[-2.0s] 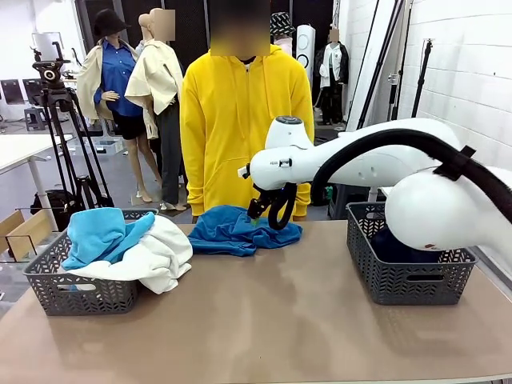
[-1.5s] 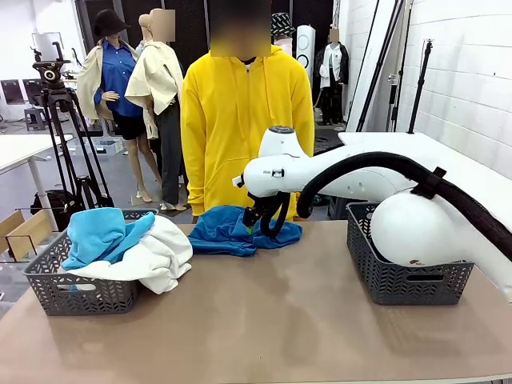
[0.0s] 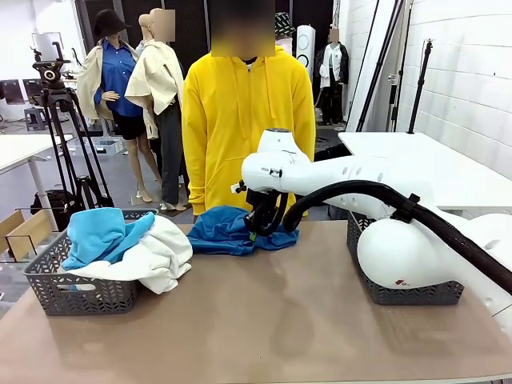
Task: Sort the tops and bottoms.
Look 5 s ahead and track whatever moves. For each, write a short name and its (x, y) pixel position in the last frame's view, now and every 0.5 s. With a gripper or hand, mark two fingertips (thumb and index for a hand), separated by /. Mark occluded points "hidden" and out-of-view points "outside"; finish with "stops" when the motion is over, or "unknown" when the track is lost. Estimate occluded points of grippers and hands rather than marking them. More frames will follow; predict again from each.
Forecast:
blue garment: (242, 231) (240, 228) (242, 218) (277, 183) (279, 170) (276, 171) (277, 172) (277, 172) (269, 173) (253, 174) (238, 176)
hand on the left: (202, 237)/(197, 246) (202, 237)/(197, 246) (202, 237)/(198, 246) (205, 237)/(199, 246) (206, 237)/(200, 246) (188, 225)/(180, 231) (148, 191)/(133, 191) (128, 175)/(111, 176) (128, 177)/(112, 179) stops
robot's right gripper: (261, 236)/(254, 240) (259, 231)/(256, 232) (264, 190)/(261, 191) (281, 130)/(279, 132) (278, 115)/(276, 117) (275, 118)/(274, 120) (276, 118)/(274, 120) (276, 118)/(274, 120) (276, 118)/(274, 120) (276, 118)/(274, 120) (240, 120)/(239, 122)

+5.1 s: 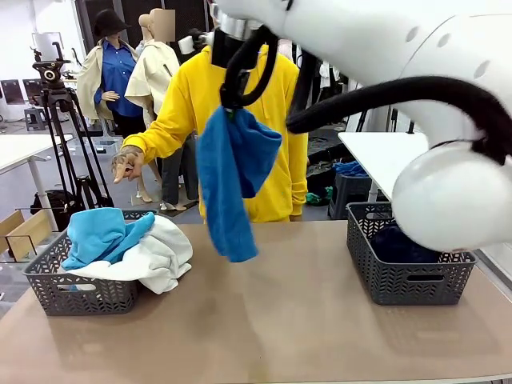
blue garment: (235, 176) (184, 184) (167, 194) (170, 190) (161, 181) (131, 200) (117, 222) (118, 234) (117, 238) (114, 238) (111, 236)
light turquoise garment: (104, 238) (104, 238) (104, 238) (104, 238) (104, 238) (103, 241) (101, 246) (103, 251) stops
robot's right gripper: (228, 119)/(226, 121) (177, 121)/(173, 123) (166, 133)/(162, 135) (167, 129)/(163, 131) (155, 119)/(150, 119) (113, 123)/(107, 123) (113, 202)/(108, 202) (121, 240)/(116, 242) (126, 234)/(116, 238) (127, 214)/(99, 223) (137, 171)/(105, 186)

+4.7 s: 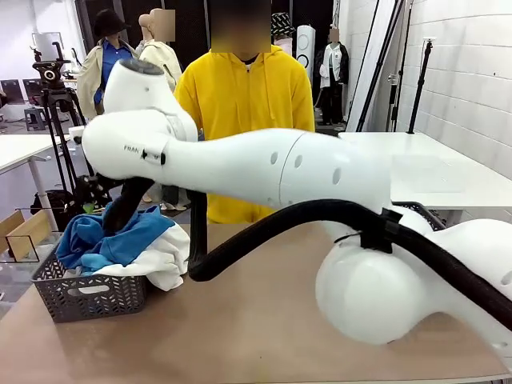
hand on the left: (135, 177)/(121, 181) (136, 176)/(122, 181) (136, 176)/(122, 180) (137, 175)/(122, 180) (137, 175)/(122, 179) (139, 177)/(125, 181) (144, 179)/(129, 184) (162, 198)/(150, 204) (189, 228)/(180, 234) (205, 238)/(200, 247) (205, 238)/(200, 247)
robot's left gripper: outside outside outside outside outside outside (1, 125)/outside (143, 127)/(104, 136) (199, 164)/(165, 162) (197, 205)/(162, 200) (197, 201)/(162, 196)
robot's right gripper: (125, 200)/(91, 212) (161, 153)/(132, 168) (227, 135)/(198, 148) (269, 146)/(238, 161) (285, 164)/(254, 181) (281, 161)/(250, 177) (281, 161)/(250, 177) (308, 152)/(274, 165) (348, 202)/(310, 209) (362, 205)/(322, 209) (364, 204)/(323, 209)

